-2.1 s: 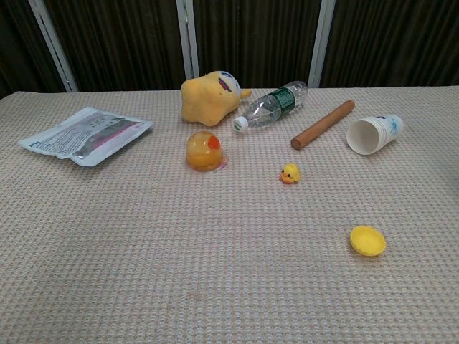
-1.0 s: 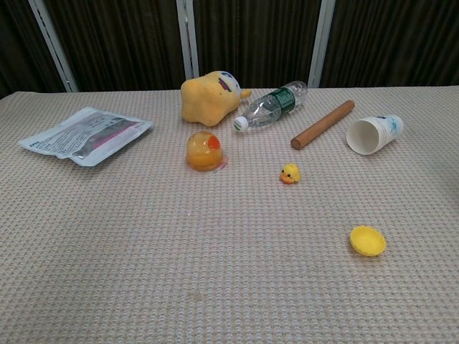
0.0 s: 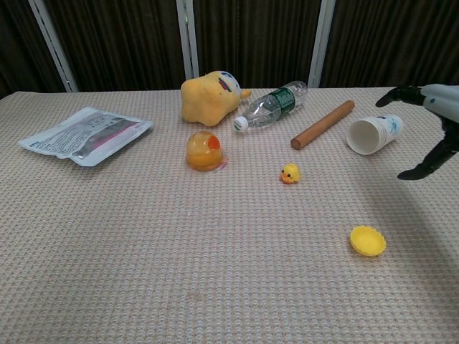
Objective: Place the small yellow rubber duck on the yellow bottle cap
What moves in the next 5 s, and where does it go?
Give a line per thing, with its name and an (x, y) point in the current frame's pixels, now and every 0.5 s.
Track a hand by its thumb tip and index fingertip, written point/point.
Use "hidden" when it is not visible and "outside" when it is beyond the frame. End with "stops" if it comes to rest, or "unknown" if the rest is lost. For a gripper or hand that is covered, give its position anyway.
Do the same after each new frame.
small yellow rubber duck: (290, 173) (290, 173) (290, 173) (290, 173) (290, 173) (291, 175) (297, 170) (324, 169) (363, 186) (378, 202) (373, 213)
grey robot hand: (399, 176)/(377, 105) (332, 189)/(318, 141) (308, 178)/(298, 140) (291, 181)/(281, 148) (288, 184)/(282, 159) (290, 186)/(287, 165) (296, 181)/(293, 160) (323, 181)/(320, 158) (361, 200)/(358, 174) (376, 216)/(373, 189) (370, 228)/(368, 200)

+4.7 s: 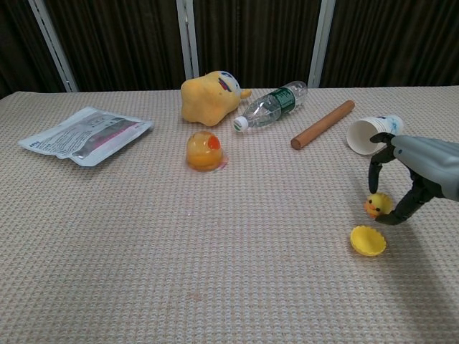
small yellow rubber duck: (378, 205) (369, 218) (359, 229) (346, 235) (346, 232) (359, 231) (362, 236) (369, 236) (373, 242) stops
grey robot hand: (376, 219)/(373, 192) (367, 233)/(364, 205) (356, 245)/(354, 216) (344, 250)/(341, 222) (344, 247)/(341, 219) (357, 246)/(354, 218) (360, 251)/(356, 222) (367, 250)/(363, 222) (376, 254)/(363, 220) (406, 224)/(382, 160) (435, 192)/(401, 100)

